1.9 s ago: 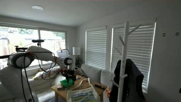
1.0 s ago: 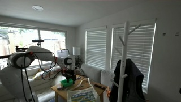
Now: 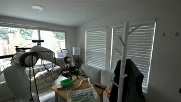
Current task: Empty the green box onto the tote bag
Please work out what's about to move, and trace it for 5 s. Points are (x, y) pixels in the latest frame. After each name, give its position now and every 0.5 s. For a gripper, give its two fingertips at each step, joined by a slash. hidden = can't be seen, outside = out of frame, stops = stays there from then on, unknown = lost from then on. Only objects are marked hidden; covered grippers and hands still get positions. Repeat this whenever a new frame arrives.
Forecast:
green box: (67, 83) (67, 83) (67, 83) (67, 83) (67, 83) (67, 81) (72, 80) (76, 79) (81, 78) (86, 81) (87, 86)
gripper: (78, 79)/(72, 79) (75, 79)/(69, 79) (73, 80)/(67, 81) (75, 79)/(70, 80) (74, 81)/(71, 82) (72, 80)/(72, 80) (77, 74)/(76, 74) (78, 73)/(78, 73) (86, 74)/(85, 75) (89, 75)/(88, 76) (89, 80)/(88, 81)

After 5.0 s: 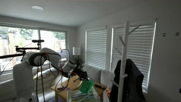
green box: (87, 86) (87, 84) (87, 83) (87, 81) (86, 80) (84, 80) (81, 79) (79, 79) (77, 78) (75, 77) (74, 79)
small dark blue object: hidden hidden hidden (82, 89) (79, 92) stops
gripper: (89, 80)/(88, 81) (88, 79)/(88, 79) (89, 77)/(89, 77) (89, 74)/(89, 74) (90, 72)/(90, 73) (89, 70)/(89, 70) (85, 75)/(85, 75) (82, 77)/(82, 77) (81, 76)/(80, 76) (80, 75)/(79, 75) (78, 78)/(78, 78)

